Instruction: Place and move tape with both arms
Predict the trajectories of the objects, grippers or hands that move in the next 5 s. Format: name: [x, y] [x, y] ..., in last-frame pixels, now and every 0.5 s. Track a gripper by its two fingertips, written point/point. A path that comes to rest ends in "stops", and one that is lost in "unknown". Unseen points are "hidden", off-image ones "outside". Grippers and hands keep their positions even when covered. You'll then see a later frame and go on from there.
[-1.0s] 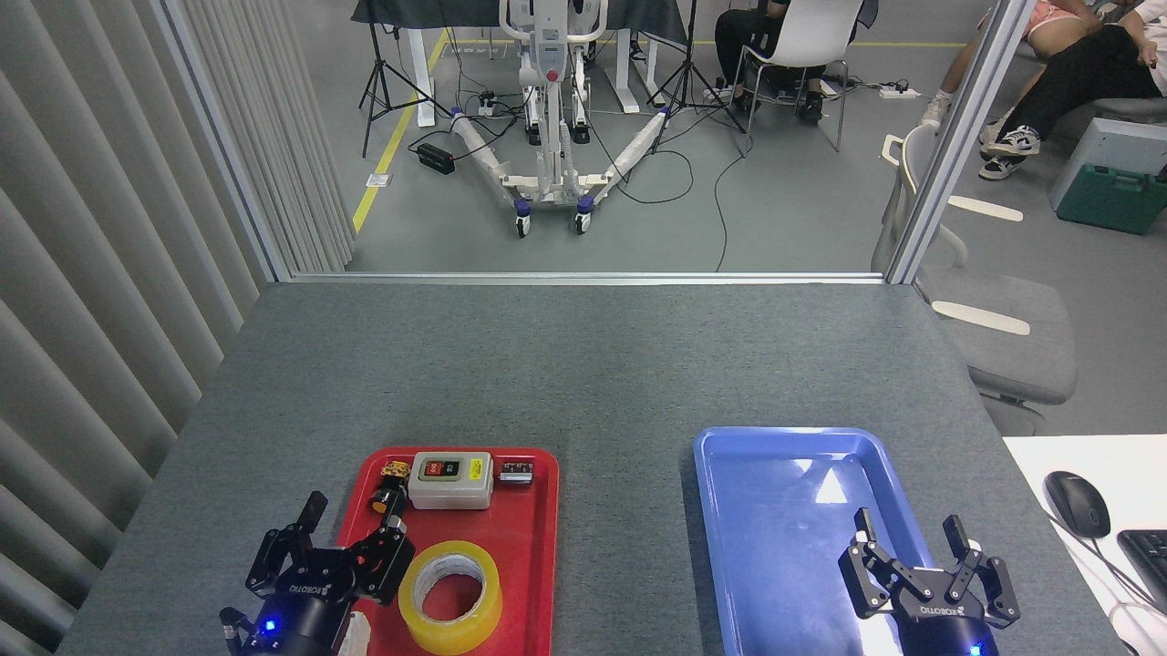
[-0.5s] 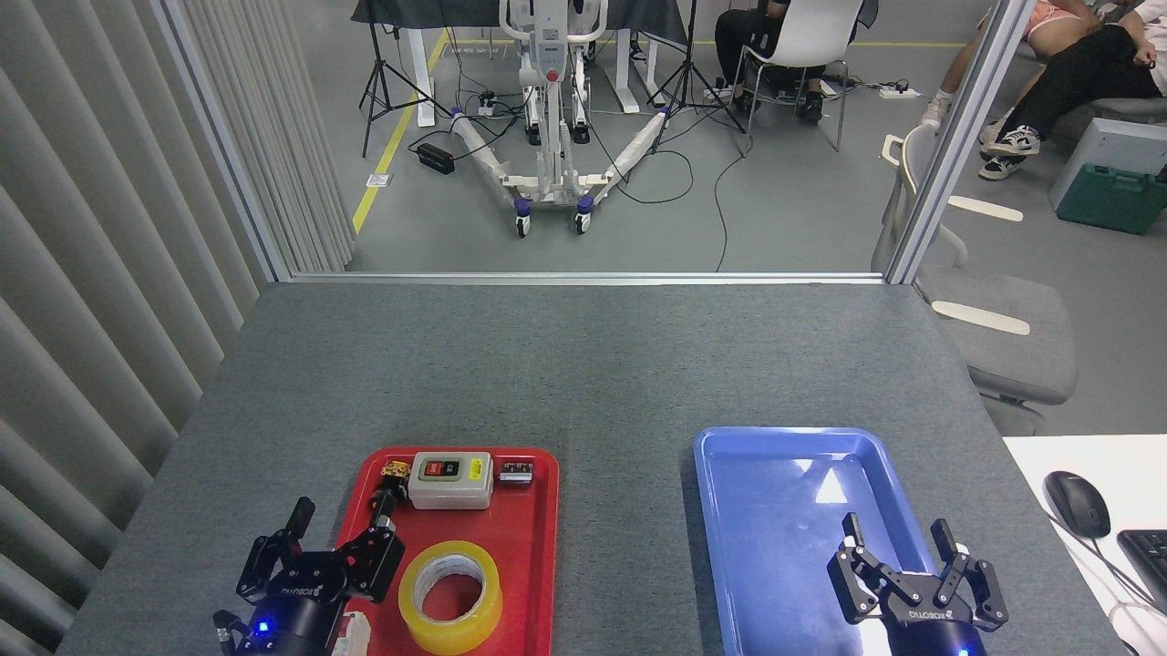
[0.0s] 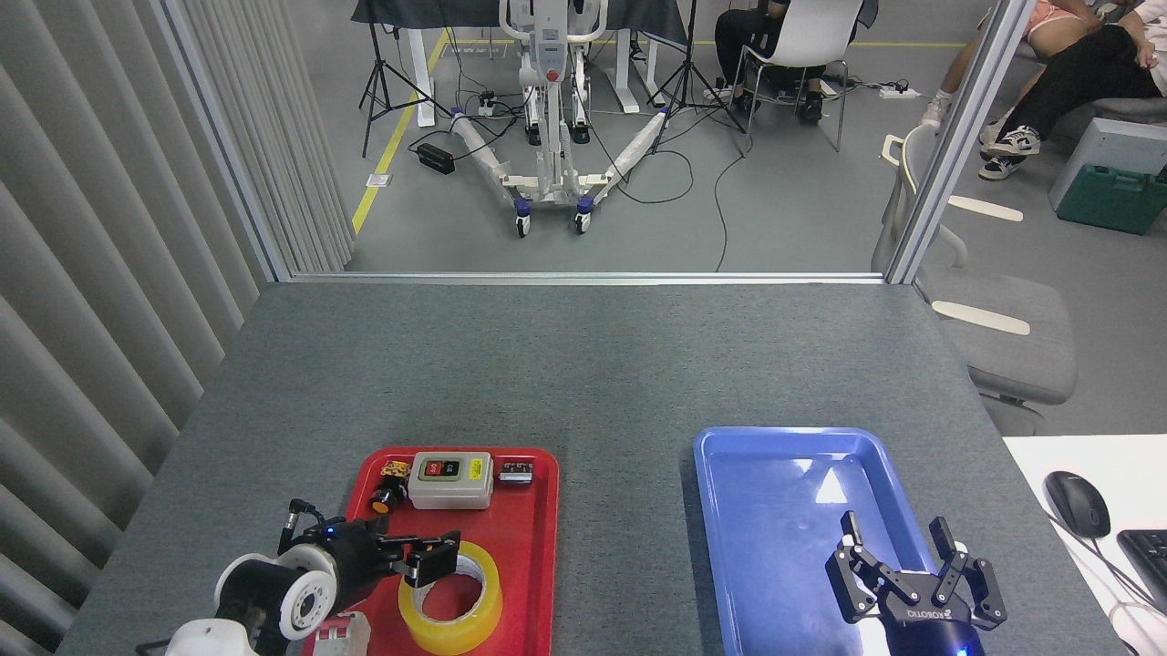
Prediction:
yellow tape roll: [450, 596] [450, 596] [450, 596] [520, 538] [616, 541] [636, 555] [639, 570] [666, 566] [764, 550] [848, 551] [833, 561]
robot's left gripper: [392, 523]/[457, 539] [402, 548]/[454, 574] [423, 586]/[423, 586] [496, 513]/[496, 513] [600, 518]/[600, 518] [619, 531]/[619, 531] [621, 548]/[621, 548] [573, 514]/[577, 526] [405, 484]/[444, 494] [338, 492]/[407, 484] [322, 489]/[392, 483]
robot's right gripper: [931, 521]/[847, 517] [934, 517]/[850, 514] [913, 520]/[830, 520] [876, 516]/[798, 529] [769, 539]/[711, 603] [705, 567]/[650, 646] [626, 612]/[625, 613] [634, 618]/[634, 618] [738, 566]/[738, 566] [823, 567]/[805, 571] [879, 536]/[803, 539]

